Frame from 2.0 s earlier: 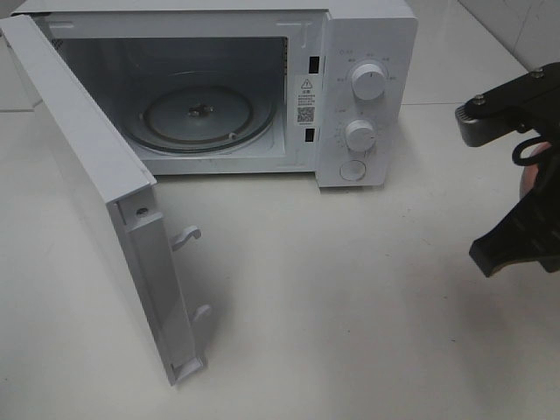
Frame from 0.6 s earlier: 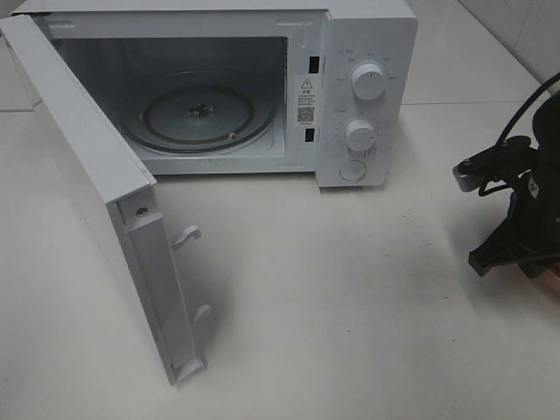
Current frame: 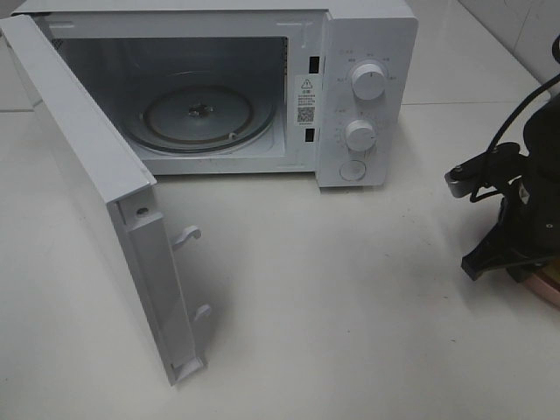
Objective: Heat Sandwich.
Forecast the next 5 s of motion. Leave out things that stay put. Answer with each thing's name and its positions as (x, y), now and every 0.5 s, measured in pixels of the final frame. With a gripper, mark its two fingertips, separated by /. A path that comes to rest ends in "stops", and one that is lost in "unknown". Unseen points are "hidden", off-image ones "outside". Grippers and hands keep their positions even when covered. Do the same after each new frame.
right gripper: (518, 278)/(530, 266) (493, 273)/(530, 254) (507, 207)/(543, 188) (515, 167)/(551, 149) outside outside outside outside outside outside outside

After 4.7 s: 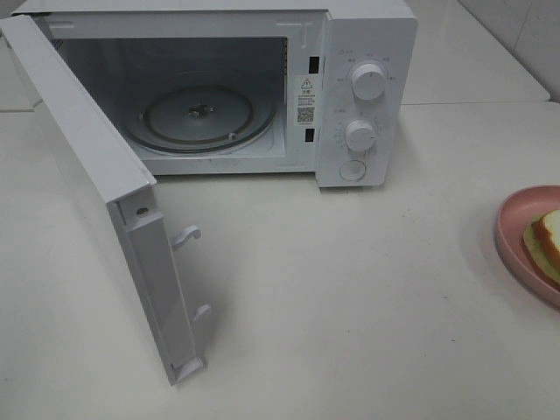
white microwave door: (103, 191) (103, 191) (103, 191) (103, 191) (103, 191) (103, 191) (103, 191) (103, 191) (108, 186) (133, 160) (158, 135)

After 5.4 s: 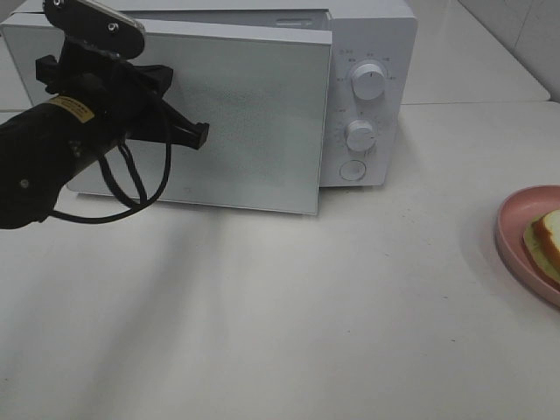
white microwave door: (178, 115) (176, 107) (175, 104) stops
left gripper: (157, 72)/(170, 74) (181, 67)/(192, 68) (200, 70)/(212, 72) (203, 69)/(215, 71) (170, 73)/(181, 75) (136, 77)/(147, 80) (90, 93)/(102, 96) (39, 109)/(53, 114) outside outside outside

